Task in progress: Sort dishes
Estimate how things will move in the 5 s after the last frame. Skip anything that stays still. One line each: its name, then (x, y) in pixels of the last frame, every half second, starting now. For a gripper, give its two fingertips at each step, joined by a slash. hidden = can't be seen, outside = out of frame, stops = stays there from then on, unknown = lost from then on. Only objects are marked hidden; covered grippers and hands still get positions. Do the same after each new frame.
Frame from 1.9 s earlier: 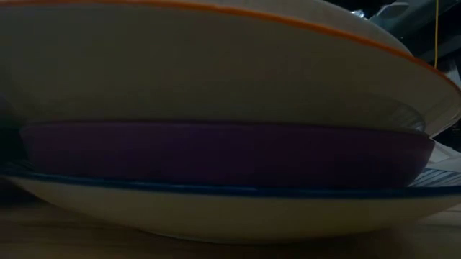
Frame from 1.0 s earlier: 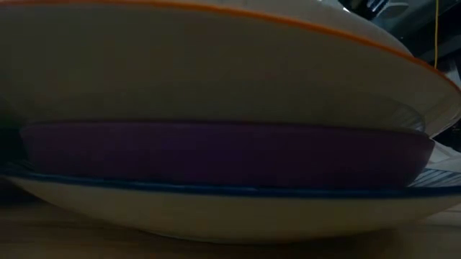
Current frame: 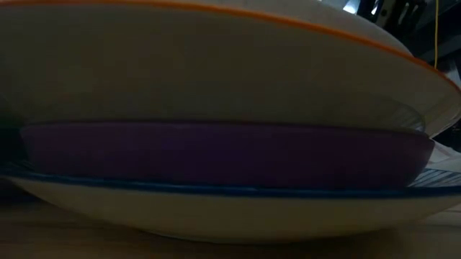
white plate: (212, 47) (213, 45) (211, 45) (204, 50) (202, 55) (203, 58) (200, 60) (197, 62) (195, 63) (193, 65) (210, 53)
orange-rimmed white plate: (220, 78) (223, 84) (224, 89) stops
left gripper: outside outside (53, 49)/(78, 32) (69, 55)/(92, 40) (81, 59)/(102, 45) (86, 61)/(107, 47) (85, 62)/(105, 49) (84, 63)/(104, 50) (84, 63)/(105, 50) (84, 62)/(104, 49) (97, 35)/(118, 29)
right gripper: outside outside outside outside outside (339, 52)/(359, 65) (325, 60)/(346, 74) (314, 64)/(336, 79) (305, 62)/(329, 79) (299, 61)/(324, 79) (299, 58)/(324, 78)

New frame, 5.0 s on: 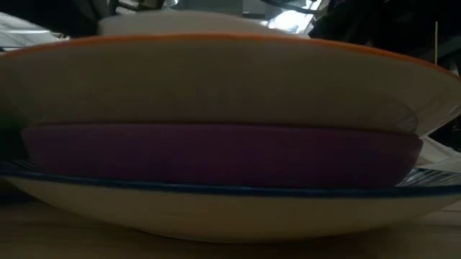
white plate: (210, 53) (218, 50) (207, 55) (214, 46) (232, 27) (241, 13) (234, 6) (258, 2) (274, 0) (290, 12) (308, 43)
left gripper: (97, 35)/(118, 29) (102, 29)/(122, 25) (90, 29)/(112, 29) outside outside outside outside outside outside outside outside
right gripper: (299, 58)/(324, 78) (306, 54)/(328, 76) (314, 59)/(333, 78) (317, 52)/(336, 72) (316, 38)/(338, 59) (311, 26)/(333, 46) (300, 20)/(321, 30) outside outside outside (316, 22)/(335, 42)

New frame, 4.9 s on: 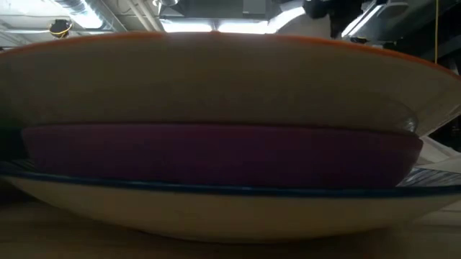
left gripper: outside outside outside outside outside (169, 26)/(160, 11) (180, 35)/(181, 22) (198, 49)/(216, 42) (195, 54)/(214, 47) (193, 56)/(212, 49) (194, 51)/(212, 44)
right gripper: (316, 16)/(335, 37) (318, 45)/(333, 58) (320, 75)/(332, 79) (321, 83)/(331, 85) (321, 85)/(333, 87) (321, 85)/(333, 87) (320, 85)/(334, 87) (318, 85)/(336, 87) (316, 85)/(340, 87) (315, 81)/(344, 84) (322, 62)/(344, 66)

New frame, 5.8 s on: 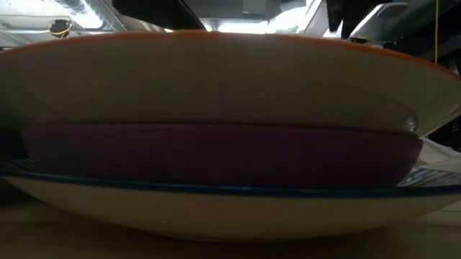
orange-rimmed white plate: (223, 91) (223, 91) (223, 91) (223, 91) (223, 91) (227, 99) (232, 103) (242, 106) (256, 92) (259, 55) (272, 59)
purple plate: (223, 159) (223, 159) (223, 159) (223, 159) (223, 159) (224, 159) (229, 159) (239, 159) (258, 157) (260, 158) (268, 158)
blue-rimmed striped plate: (232, 201) (232, 201) (232, 201) (232, 201) (232, 201) (232, 201) (232, 201) (239, 200) (262, 195) (266, 194) (277, 190)
left gripper: (194, 42)/(210, 36) (155, 18)/(163, 10) outside outside (11, 40)/(72, 11) (7, 126)/(78, 81) (34, 143)/(86, 96) (46, 135)/(85, 100) (42, 115)/(72, 85) outside (121, 2)/(133, 0)
right gripper: (333, 31)/(344, 39) (342, 53)/(356, 57) (347, 72)/(367, 73) (352, 79)/(372, 78) (360, 79)/(375, 76) (359, 76)/(372, 72) (358, 75)/(372, 73) (358, 73)/(373, 78) (360, 76)/(375, 79) outside outside

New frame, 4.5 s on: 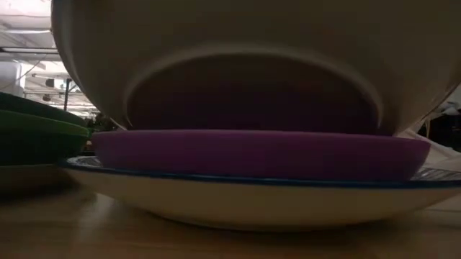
orange-rimmed white plate: (259, 55) (272, 59) (268, 56) (263, 54) (241, 50) (256, 33) (275, 25) (277, 19) (283, 5) (306, 0) hidden
purple plate: (260, 158) (268, 158) (263, 158) (259, 157) (238, 155) (247, 141) (263, 121) (258, 125) (242, 158) stops
blue-rimmed striped plate: (266, 194) (277, 190) (273, 190) (268, 190) (249, 188) (243, 187) stops
left gripper: outside (121, 2)/(133, 0) outside outside (163, 1)/(155, 0) outside outside outside outside outside outside

